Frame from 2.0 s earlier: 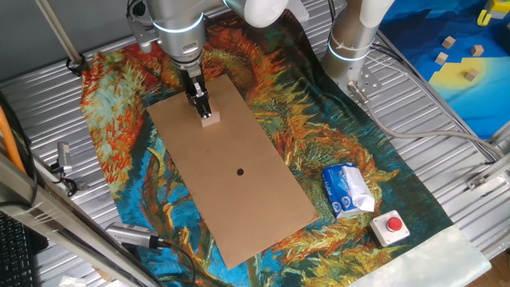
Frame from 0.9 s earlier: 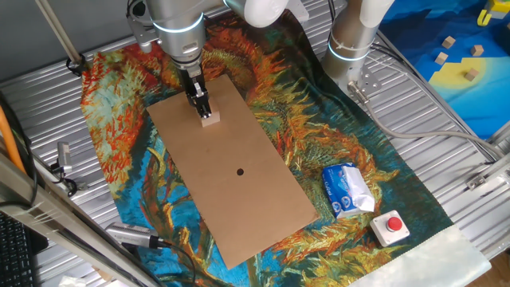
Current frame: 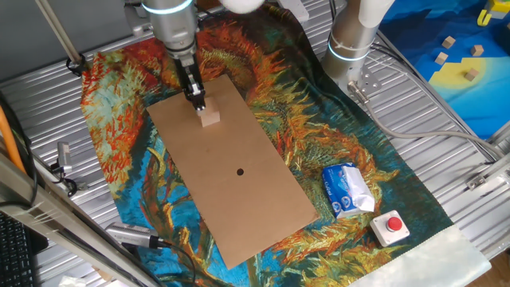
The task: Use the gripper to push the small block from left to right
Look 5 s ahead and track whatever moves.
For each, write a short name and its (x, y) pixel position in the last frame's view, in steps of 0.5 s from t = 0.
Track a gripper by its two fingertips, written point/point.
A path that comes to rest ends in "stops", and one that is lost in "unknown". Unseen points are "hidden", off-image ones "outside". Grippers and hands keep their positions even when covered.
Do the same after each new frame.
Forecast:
gripper: (198, 111)/(203, 109) (195, 105)/(199, 103) (196, 107)/(201, 104) (197, 107)/(202, 104) (194, 100)/(199, 98) (189, 90)/(194, 87) (185, 89)/(190, 86) (185, 91)/(189, 89) (186, 96)/(190, 94) stops

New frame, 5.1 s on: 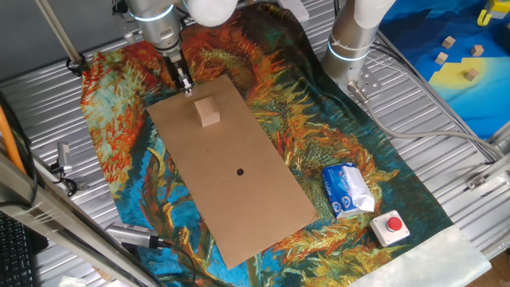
gripper: (186, 95)/(191, 92) (186, 96)/(190, 94) (187, 95)/(192, 93) (186, 95)/(191, 93) (186, 95)/(191, 93) (186, 95)/(191, 93) (181, 92)/(186, 90) (174, 88)/(178, 85) (175, 88)/(180, 86) (177, 88)/(182, 86) (182, 92)/(187, 89)

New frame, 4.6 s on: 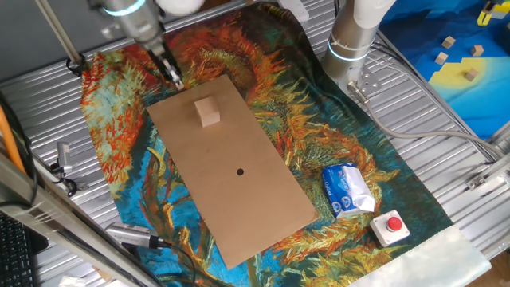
gripper: (178, 88)/(182, 86) (183, 92)/(188, 90) (188, 96)/(193, 94) (194, 100)/(198, 98) (194, 100)/(199, 98) (202, 99)/(207, 96) stops

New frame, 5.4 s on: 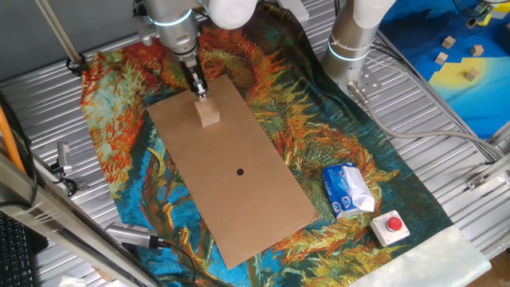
gripper: (200, 100)/(205, 98) (198, 100)/(203, 97) (198, 100)/(202, 98) (200, 101)/(205, 98) (203, 100)/(208, 97) (208, 96)/(213, 93) (211, 93)/(216, 90) (206, 99)/(211, 96) (207, 99)/(212, 97) (204, 102)/(210, 99) (204, 103)/(210, 100)

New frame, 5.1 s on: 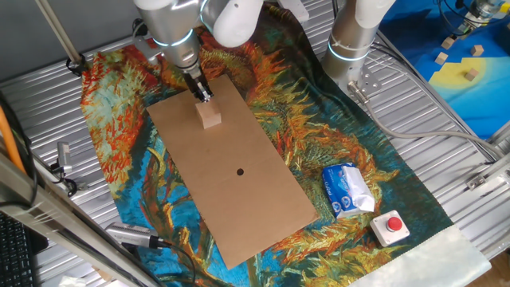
small wooden block: (209, 114) (213, 123) (217, 131) (222, 140) (226, 152) (230, 160) (234, 165) (238, 168) stops
gripper: (204, 103)/(210, 100) (207, 113)/(213, 110) (210, 122)/(216, 120) (213, 132)/(220, 130) (217, 144)/(223, 141) (218, 155)/(224, 152) (218, 164)/(225, 161) (218, 173)/(226, 171) (219, 181)/(226, 178) stops

